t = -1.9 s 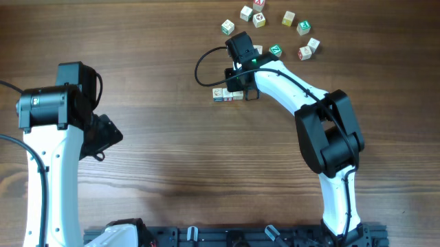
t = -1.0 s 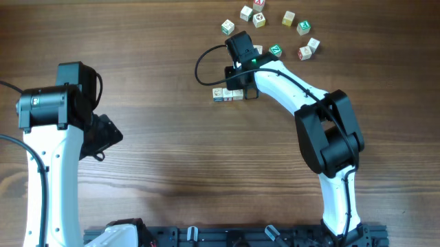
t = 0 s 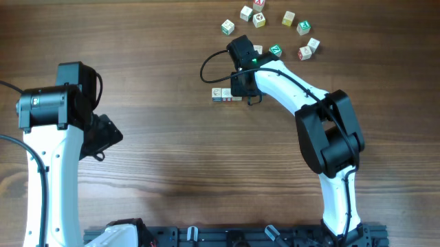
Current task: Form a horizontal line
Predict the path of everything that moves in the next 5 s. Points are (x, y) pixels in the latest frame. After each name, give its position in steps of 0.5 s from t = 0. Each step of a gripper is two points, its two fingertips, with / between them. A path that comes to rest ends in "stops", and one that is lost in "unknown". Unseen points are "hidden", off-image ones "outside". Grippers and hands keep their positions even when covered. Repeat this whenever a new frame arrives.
robot's right gripper: (245, 90)/(245, 90) (251, 89)/(252, 89) (216, 71)/(216, 71) (200, 89)/(200, 89) (201, 89)/(202, 89) (203, 93)/(203, 93) (206, 91)/(206, 91) (208, 91)/(208, 91) (210, 90)/(210, 90) (205, 86)/(205, 86) (219, 59)/(219, 59)

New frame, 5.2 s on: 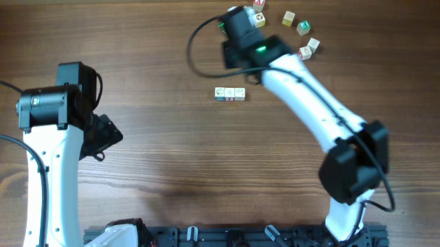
robot's right gripper: (242, 47)/(243, 47) (338, 21)/(339, 21) (381, 21)/(435, 39) (401, 39)/outside (415, 17)/outside (355, 118)/(407, 111) (331, 120)/(373, 115) (319, 124)/(357, 120) (316, 126)/(353, 124) stops

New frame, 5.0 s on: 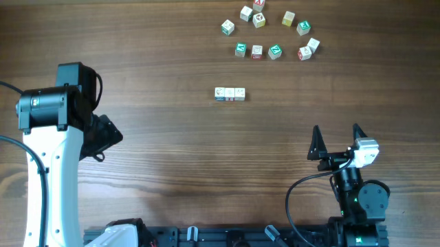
robot's left gripper: (66, 167)/(106, 144) (66, 167)/(106, 144) (67, 165)/(107, 142) (72, 171)/(117, 150) (63, 160)/(106, 136) (105, 138)/(140, 123) (121, 128)/(156, 125) (123, 128)/(160, 128) (125, 131)/(162, 131) (126, 131)/(162, 132) (117, 132)/(154, 131)

